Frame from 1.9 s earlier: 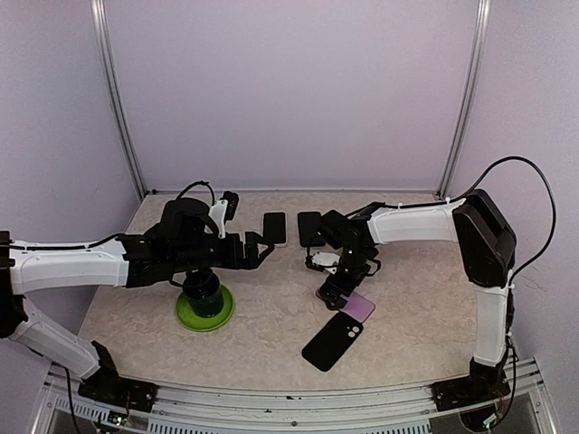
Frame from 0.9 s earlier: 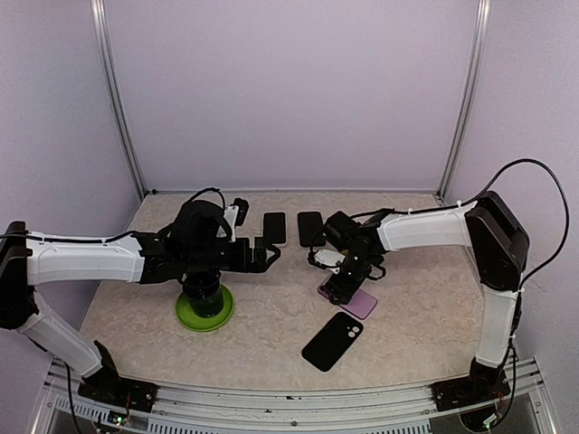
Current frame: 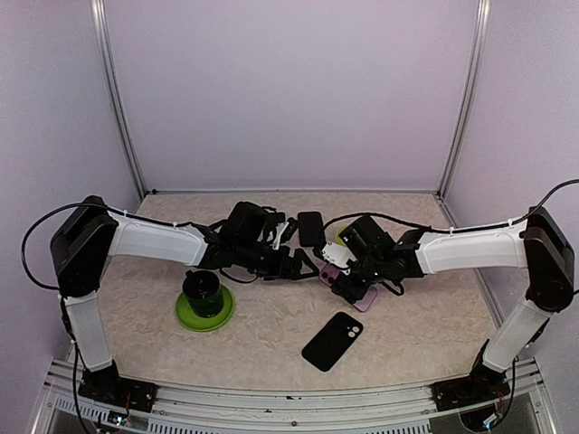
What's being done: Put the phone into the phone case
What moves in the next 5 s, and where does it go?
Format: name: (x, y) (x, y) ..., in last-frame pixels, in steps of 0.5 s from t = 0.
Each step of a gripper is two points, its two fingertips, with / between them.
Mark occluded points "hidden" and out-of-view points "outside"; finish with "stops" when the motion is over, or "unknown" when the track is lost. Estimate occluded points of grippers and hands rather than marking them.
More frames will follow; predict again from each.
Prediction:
pink phone with black screen: (348, 288) (347, 283) (345, 285) (343, 283) (342, 264) (339, 250) (337, 249) (331, 254) (321, 261) (311, 267) (312, 277)
robot's left gripper: (295, 274)/(317, 273) (307, 273)/(323, 270) (321, 270)/(326, 268) (325, 269)/(327, 269) (320, 264)/(323, 263) (317, 241)/(319, 240) (311, 237)/(313, 235) (303, 239)/(315, 224) (279, 227)/(296, 217) (261, 227)/(271, 235) (282, 249)/(287, 268)
robot's right gripper: (334, 290)/(348, 268) (333, 286)/(348, 263) (329, 288)/(342, 264) (329, 289)/(343, 265) (327, 290)/(346, 258) (332, 282)/(350, 256) (346, 261)/(349, 256) (343, 260)/(344, 258) (328, 271)/(329, 269) (328, 287)/(329, 285) (331, 298)/(331, 296)

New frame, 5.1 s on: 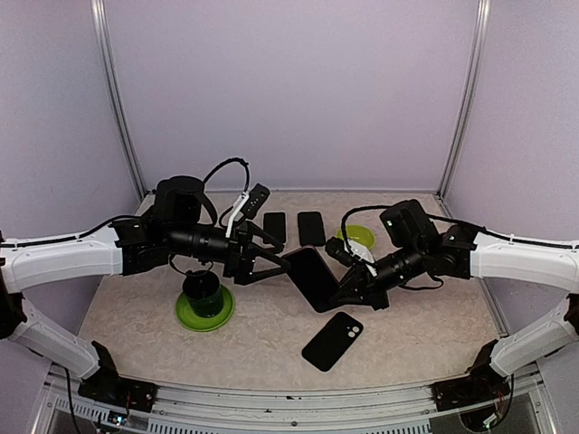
pink phone with black screen: (313, 278) (310, 289) (310, 296) (310, 289) (306, 260) (313, 240) (320, 241) (320, 248) (322, 254) (360, 239) (384, 236)
robot's left gripper: (283, 249)/(289, 268) (292, 262)/(296, 275) (298, 281)/(298, 283) (298, 277)/(298, 279) (283, 246)/(284, 247) (289, 233)/(289, 234) (294, 234)/(294, 234) (294, 238)/(294, 238) (280, 226)/(287, 230) (295, 251)/(310, 264) (344, 300)/(359, 320)
robot's right gripper: (331, 300)/(331, 298) (330, 311)/(330, 309) (331, 315)/(331, 313) (331, 312)/(331, 292) (333, 271)/(344, 243) (324, 263)/(327, 247) (330, 264)/(325, 248) (327, 258)/(326, 256) (329, 262)/(329, 261) (364, 244)/(365, 243) (387, 240)/(388, 239)

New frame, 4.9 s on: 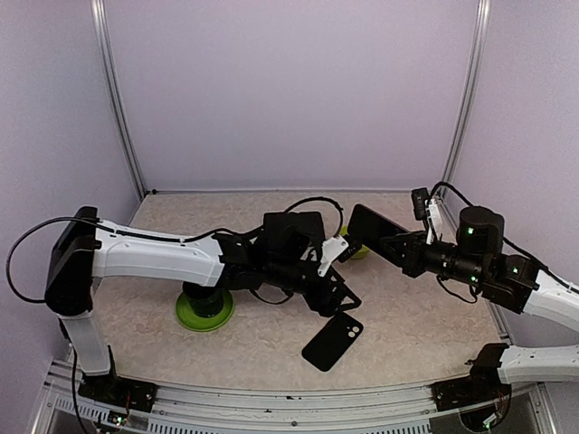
pink phone with black screen: (383, 236) (390, 235) (390, 233) (390, 233) (393, 231) (394, 231) (394, 231) (382, 241) (370, 250) (329, 290) (304, 310)
black phone case: (332, 341) (332, 341) (332, 341) (326, 337) (322, 328) (311, 302) (300, 278) (296, 287) (292, 295) stops
robot's left gripper: (342, 283)/(358, 303) (336, 312)/(348, 328) (335, 315)/(339, 322) (334, 314)/(335, 315) (324, 302)/(324, 302) (291, 252)/(291, 252) (277, 270)/(277, 270) (261, 289)/(269, 283) (260, 282)/(274, 272) (234, 257)/(264, 236) (228, 244)/(261, 224)
robot's right gripper: (383, 240)/(384, 240) (391, 239)/(392, 239) (390, 237)/(392, 237) (390, 237)/(392, 237) (393, 235)/(395, 235) (396, 234)/(398, 234) (395, 236)/(397, 235) (392, 240)/(394, 240) (380, 247)/(382, 247) (333, 294)/(335, 293) (302, 317)/(303, 316)

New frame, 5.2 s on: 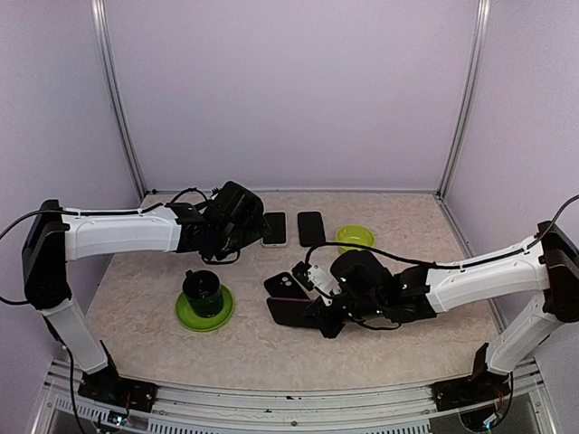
pink phone with black screen: (300, 313) (306, 310) (316, 304) (333, 288) (356, 272) (361, 275) (351, 283) (339, 291) (327, 300) (319, 303) (315, 303)
black phone case: (290, 297) (292, 296) (293, 295) (293, 295) (294, 295) (300, 301) (304, 305) (308, 308) (312, 311) stops
robot's left gripper: (229, 242)/(262, 223) (236, 233)/(269, 216) (249, 245)/(283, 233) (261, 258)/(294, 249) (271, 271)/(303, 263) (277, 279)/(308, 270) (283, 293)/(314, 282) (283, 295)/(313, 283) (284, 298)/(312, 286) stops
robot's right gripper: (301, 318)/(302, 316) (308, 317)/(310, 316) (324, 307)/(326, 305) (336, 295)/(338, 293) (357, 276)/(359, 275) (363, 278)/(364, 277) (351, 293)/(353, 293) (348, 298)/(349, 299) (334, 302)/(336, 303) (325, 303)/(326, 305) (319, 304)/(320, 305)

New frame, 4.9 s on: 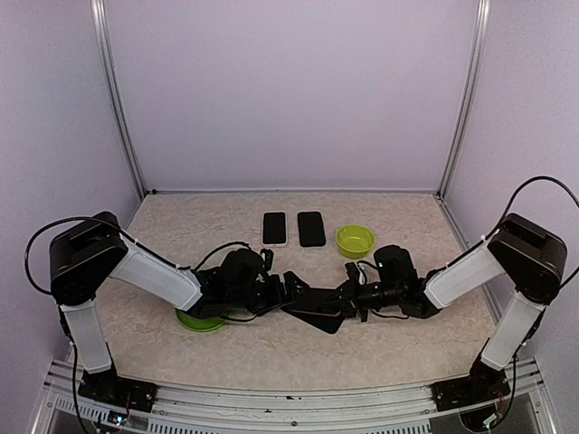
black phone case: (313, 311) (312, 312) (312, 312) (310, 310) (309, 309) (309, 308) (309, 306) (308, 304) stops
robot's left gripper: (282, 301)/(308, 289) (283, 300)/(309, 288) (283, 301)/(309, 288) (282, 300)/(308, 288) (281, 300)/(307, 288) (280, 300)/(305, 289) (286, 294)/(308, 284) (293, 294)/(310, 287) (296, 295)/(307, 291) (299, 293)/(307, 290) (307, 291)/(310, 290)

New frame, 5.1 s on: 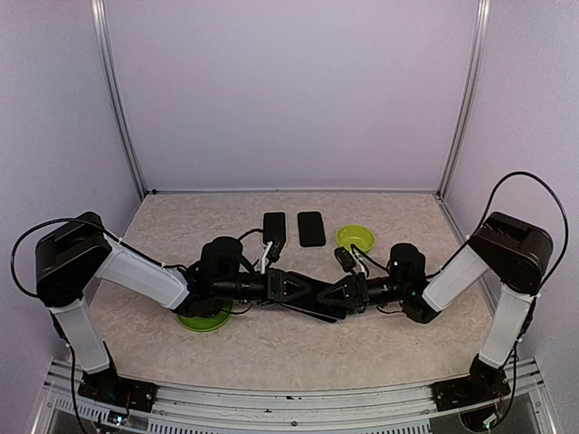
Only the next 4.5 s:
pink phone with black screen: (313, 295) (317, 286) (315, 284) (313, 282) (311, 280) (314, 285) (317, 286) (319, 281) (317, 278) (311, 277)
black phone case: (309, 299) (315, 289) (314, 287) (312, 284) (311, 281) (314, 285) (317, 287) (319, 282) (317, 279) (311, 277)
robot's left gripper: (307, 291)/(310, 290) (309, 283)/(311, 282) (305, 275)/(307, 274) (302, 270)/(303, 270) (304, 272)/(304, 273) (306, 276)/(306, 276) (307, 274)/(307, 275) (306, 269)/(308, 270) (307, 269)/(307, 270) (295, 273)/(295, 273)
robot's right gripper: (317, 298)/(317, 303) (327, 291)/(327, 294) (340, 285)/(342, 286) (355, 278)/(358, 278) (361, 279)/(357, 277) (357, 286)/(351, 284) (348, 288)/(347, 287) (355, 273)/(355, 273) (356, 270)/(356, 269) (360, 268)/(358, 266)

